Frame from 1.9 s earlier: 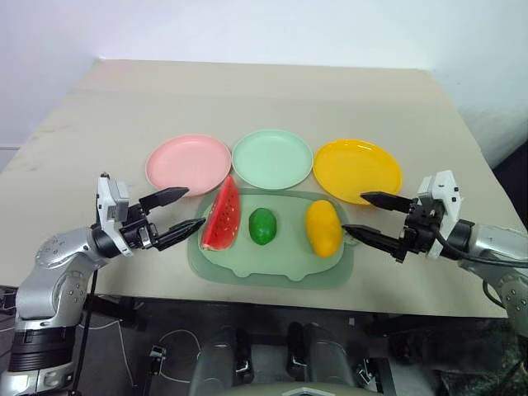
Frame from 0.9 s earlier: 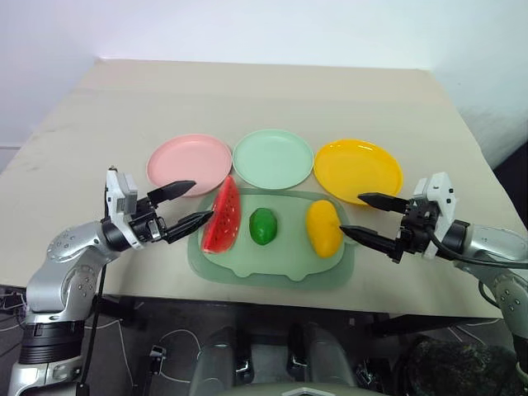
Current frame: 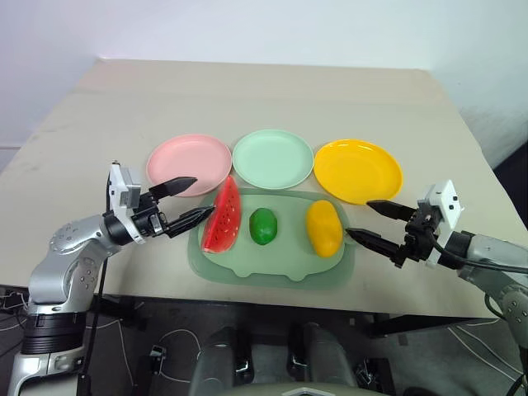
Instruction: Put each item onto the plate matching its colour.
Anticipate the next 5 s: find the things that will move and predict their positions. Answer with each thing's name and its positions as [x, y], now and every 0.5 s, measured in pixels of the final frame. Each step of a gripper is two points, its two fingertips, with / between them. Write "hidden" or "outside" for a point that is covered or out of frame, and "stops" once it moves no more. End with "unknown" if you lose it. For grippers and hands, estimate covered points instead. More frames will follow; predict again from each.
yellow mango: [323, 229] [322, 229] [322, 219] [332, 197] [342, 174] [345, 165] [344, 166] [344, 166] [344, 166] [343, 166] [338, 166]
green lime: [262, 226] [262, 226] [262, 226] [261, 226] [260, 227] [259, 227] [259, 227] [258, 227] [257, 227] [259, 216] [267, 167]
watermelon slice: [222, 217] [222, 217] [221, 217] [220, 218] [218, 218] [218, 219] [218, 219] [216, 219] [215, 219] stops
right gripper: [366, 203]/[345, 230] [343, 211]/[321, 234] [332, 205]/[311, 226] [338, 182]/[320, 204] [344, 160]/[328, 182] [342, 150]/[323, 173] [333, 149]/[309, 169] [293, 188]/[267, 204] [266, 214]/[240, 228] [264, 205]/[240, 222] [270, 157]/[250, 172]

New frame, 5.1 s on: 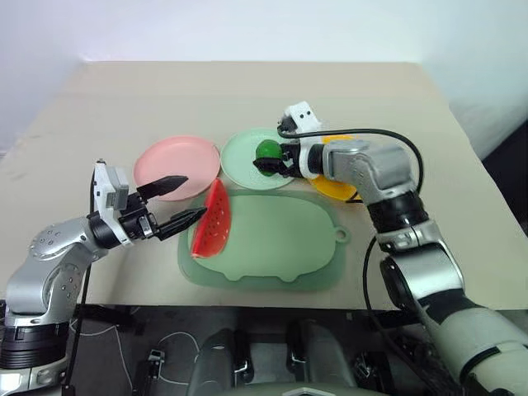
yellow mango: [337, 166] [335, 167] [335, 167] [338, 166] [341, 166] [346, 167] [348, 168] [349, 169] stops
green lime: [269, 158] [262, 159] [264, 159] [268, 159] [270, 159] [276, 159] [277, 160] [279, 160] stops
watermelon slice: [211, 221] [209, 222] [209, 222] [212, 220] [215, 220] [219, 219] [237, 223] [256, 230] [265, 233] [266, 233] [270, 235]
left gripper: [188, 177]/[207, 209] [186, 178]/[205, 209] [186, 178]/[205, 210] [181, 184]/[202, 214] [184, 183]/[208, 213] [186, 189]/[216, 211] [204, 187]/[234, 206] [214, 183]/[246, 198] [235, 197]/[264, 210] [251, 223]/[273, 230] [255, 224]/[271, 225]
right gripper: [271, 148]/[252, 163] [265, 151]/[245, 165] [280, 130]/[258, 149] [290, 175]/[272, 205] [298, 179]/[281, 212] [294, 181]/[277, 213] [295, 179]/[278, 211] [296, 179]/[279, 211] [298, 179]/[281, 210] [302, 177]/[284, 208] [304, 177]/[285, 206]

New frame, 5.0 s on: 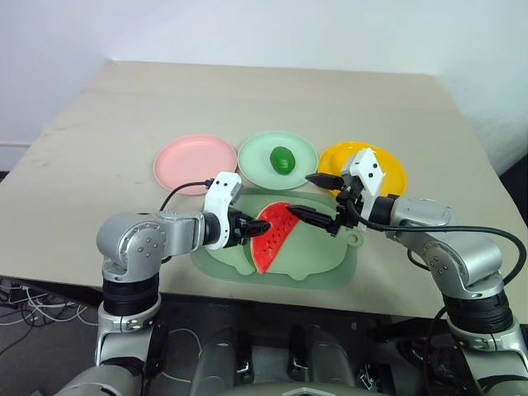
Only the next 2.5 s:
watermelon slice: [270, 235] [249, 198] [183, 156] [195, 159] [189, 165] [187, 165]
left gripper: [255, 224]/[271, 225] [232, 187]/[246, 190] [169, 153]/[180, 148] [182, 159]/[194, 149] [170, 157]/[192, 145] [162, 158]/[190, 175]
right gripper: [304, 177]/[285, 206] [307, 177]/[287, 206] [307, 177]/[287, 207] [308, 178]/[288, 207] [311, 178]/[291, 207] [318, 176]/[298, 204]

